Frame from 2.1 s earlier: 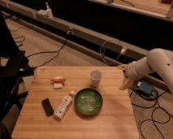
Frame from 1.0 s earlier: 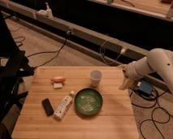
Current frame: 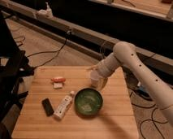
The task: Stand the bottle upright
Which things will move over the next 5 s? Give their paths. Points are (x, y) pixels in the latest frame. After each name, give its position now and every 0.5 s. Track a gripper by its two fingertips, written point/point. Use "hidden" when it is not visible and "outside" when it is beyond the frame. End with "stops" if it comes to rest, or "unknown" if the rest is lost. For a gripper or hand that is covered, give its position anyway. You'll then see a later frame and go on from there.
robot's right gripper: (97, 90)/(88, 72) (100, 91)/(90, 75) (92, 87)/(81, 73) (81, 87)/(69, 74) (80, 88)/(67, 75) (78, 88)/(65, 76) (73, 91)/(61, 80) (72, 94)/(60, 84) (74, 96)/(62, 86) (74, 97)/(64, 89) (71, 94)/(68, 92)

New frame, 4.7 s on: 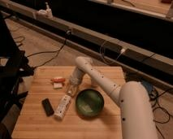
clear bottle with white label: (64, 106) (62, 104) (63, 97) (68, 81) (68, 82) (68, 82) (75, 77) (78, 73) (77, 72) (76, 72) (79, 71)
flat black bar: (48, 107) (47, 107) (45, 104) stops
robot's right gripper: (72, 96)/(66, 91) (70, 93)/(69, 93) (72, 85)/(71, 84) (76, 72)/(75, 71) (76, 72)/(75, 71) (76, 72)/(75, 71) (82, 68)/(82, 67) (84, 63)/(83, 62) (83, 61)/(82, 61) (82, 61)/(82, 61) (84, 61)/(83, 60)

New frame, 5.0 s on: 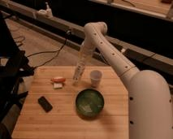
clear bottle with white label: (79, 71) (82, 71) (85, 72) (84, 73) (83, 71) (87, 66) (87, 65) (90, 63) (90, 64) (90, 66) (89, 66)
robot's right gripper: (84, 61)/(83, 60) (86, 60)/(85, 59) (88, 62)/(87, 62) (87, 63)/(86, 62) (86, 60)/(85, 60) (89, 56)/(88, 55) (90, 55)/(89, 54) (92, 54)/(91, 53) (94, 55)/(93, 54) (97, 61)/(88, 54) (98, 63)/(85, 54)

